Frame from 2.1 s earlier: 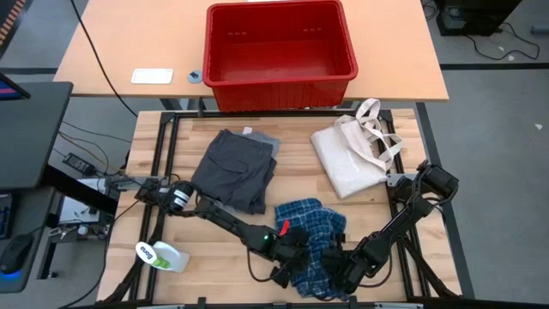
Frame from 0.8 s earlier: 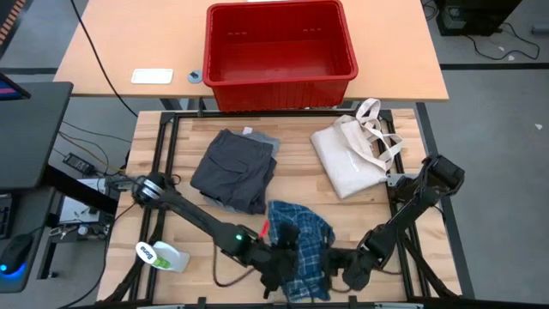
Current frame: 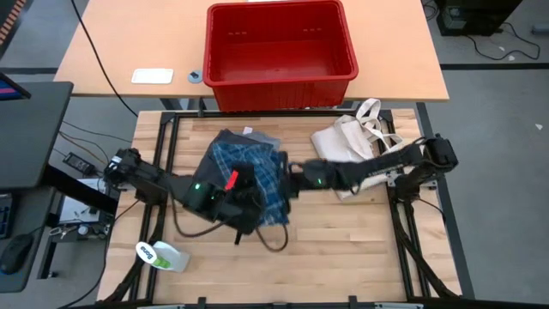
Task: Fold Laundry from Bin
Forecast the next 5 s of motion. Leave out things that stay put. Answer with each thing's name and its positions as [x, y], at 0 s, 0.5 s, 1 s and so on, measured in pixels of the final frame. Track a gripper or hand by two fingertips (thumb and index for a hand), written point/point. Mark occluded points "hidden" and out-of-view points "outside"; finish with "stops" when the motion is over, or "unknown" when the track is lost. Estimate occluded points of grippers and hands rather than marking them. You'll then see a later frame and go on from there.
blue plaid garment: [252, 179] [245, 158] [242, 159] [239, 160] [238, 160] [239, 160] [240, 160] [240, 160] [243, 159] [252, 156] [261, 154]
dark gray folded shorts: [234, 171] [234, 171] [234, 171] [234, 171] [234, 171] [234, 171] [235, 171] [235, 171] [238, 171] [249, 170] [261, 169]
light gray folded garment: [241, 170] [241, 170] [241, 170] [241, 170] [241, 170] [241, 170] [241, 170] [241, 170] [243, 170] [254, 170] [264, 170]
robot's left gripper: [260, 185]/[260, 195] [249, 152]/[249, 162] [232, 149]/[233, 158] [235, 158]/[236, 167] [236, 162]/[236, 171] [230, 145]/[232, 154] [225, 156]/[228, 165] [195, 159]/[201, 166] [196, 170]/[200, 177] [231, 180]/[233, 187] [225, 179]/[227, 187]
robot's right gripper: [256, 190]/[256, 186] [249, 161]/[248, 157] [235, 159]/[234, 156] [257, 170]/[255, 162] [282, 166]/[280, 155] [264, 181]/[262, 168] [273, 179]/[272, 168] [277, 192]/[274, 181] [280, 198]/[276, 187] [304, 180]/[304, 169] [316, 161]/[317, 152]

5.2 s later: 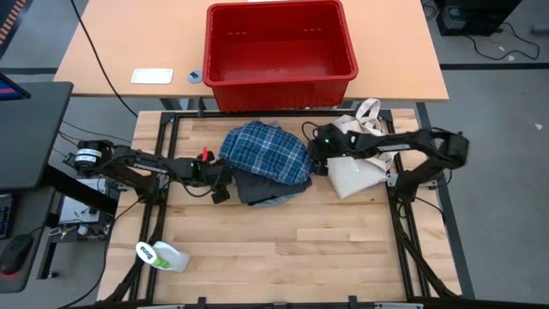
blue plaid garment: [265, 153] [261, 152] [259, 149] [264, 129] [268, 119] [267, 91] [266, 64] [269, 27] [269, 9] [277, 13] [282, 53]
dark gray folded shorts: [265, 169] [264, 168] [264, 166] [269, 149] [271, 140] [271, 116] [270, 92] [273, 55] [269, 36] [271, 38] [264, 67]
light gray folded garment: [269, 170] [269, 170] [269, 170] [272, 155] [274, 148] [275, 126] [275, 105] [277, 68] [273, 48] [272, 49] hidden
hand on the left: outside outside outside outside outside outside outside [243, 287]/[233, 264] [238, 235]/[227, 212] [233, 217]/[225, 194] [227, 221]/[220, 198]
hand on the right: outside outside outside outside outside outside outside [314, 300]/[321, 276] [310, 242]/[314, 219] [317, 221]/[328, 199] [339, 225]/[348, 202]
robot's left gripper: [221, 173]/[224, 181] [239, 176]/[241, 183] [251, 167]/[253, 175] [260, 147]/[263, 154] [265, 139]/[267, 147] [268, 116]/[270, 125] [267, 89]/[270, 98] [272, 54]/[275, 63] [262, 33]/[266, 41] [255, 30]/[259, 36] [247, 49]/[250, 56]
robot's right gripper: [307, 158]/[308, 149] [286, 170]/[286, 162] [277, 173]/[276, 166] [280, 155]/[279, 148] [282, 146]/[281, 139] [279, 125]/[279, 117] [279, 102]/[279, 93] [277, 67]/[278, 59] [273, 41]/[274, 34] [283, 41]/[286, 35] [309, 61]/[311, 55]

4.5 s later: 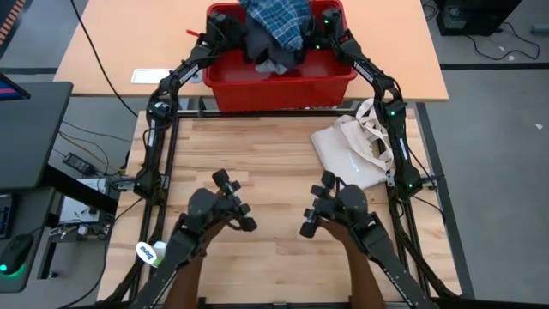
blue plaid garment: [277, 13] [282, 53] stops
dark gray folded shorts: [271, 38] [264, 67] stops
hand on the left: [233, 217]/[225, 194] [227, 221]/[220, 198] [222, 227]/[212, 202] [214, 273]/[210, 245] outside outside outside outside outside outside outside
hand on the right: [317, 221]/[328, 199] [339, 225]/[348, 202] [352, 235]/[360, 211] [408, 297]/[415, 271] outside outside outside outside outside outside outside
robot's left gripper: [255, 30]/[259, 36] [247, 49]/[250, 56] [243, 35]/[247, 42] [252, 42]/[253, 45] [266, 88]/[266, 88] [295, 131]/[295, 132] [299, 183]/[299, 184] [255, 200]/[255, 201] [232, 190]/[232, 191] [226, 192]/[226, 193] [226, 193]/[226, 194]
robot's right gripper: [283, 41]/[286, 35] [309, 61]/[311, 55] [316, 50]/[319, 44] [334, 47]/[335, 42] [349, 80]/[350, 74] [367, 124]/[367, 121] [366, 153]/[365, 150] [366, 159]/[366, 156] stops

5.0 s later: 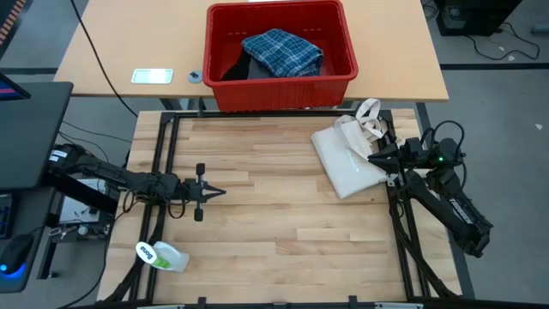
robot's right gripper: [367, 159]/[366, 156] [351, 165]/[350, 162] [347, 169]/[347, 167] [341, 191]/[340, 190] [335, 195]/[334, 193] [338, 210]/[337, 208] [338, 209]/[336, 207] [337, 175]/[337, 172] [346, 168]/[345, 165] stops

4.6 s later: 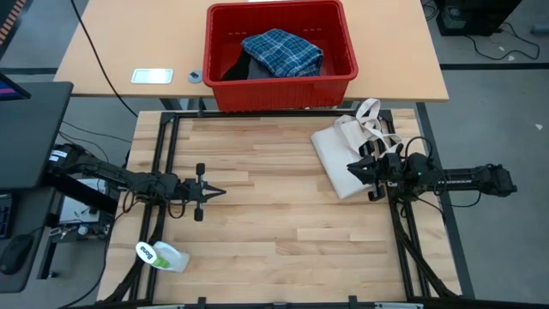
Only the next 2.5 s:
robot's left gripper: [226, 193]/[226, 194] [224, 182]/[224, 183] [222, 176]/[222, 177] stops

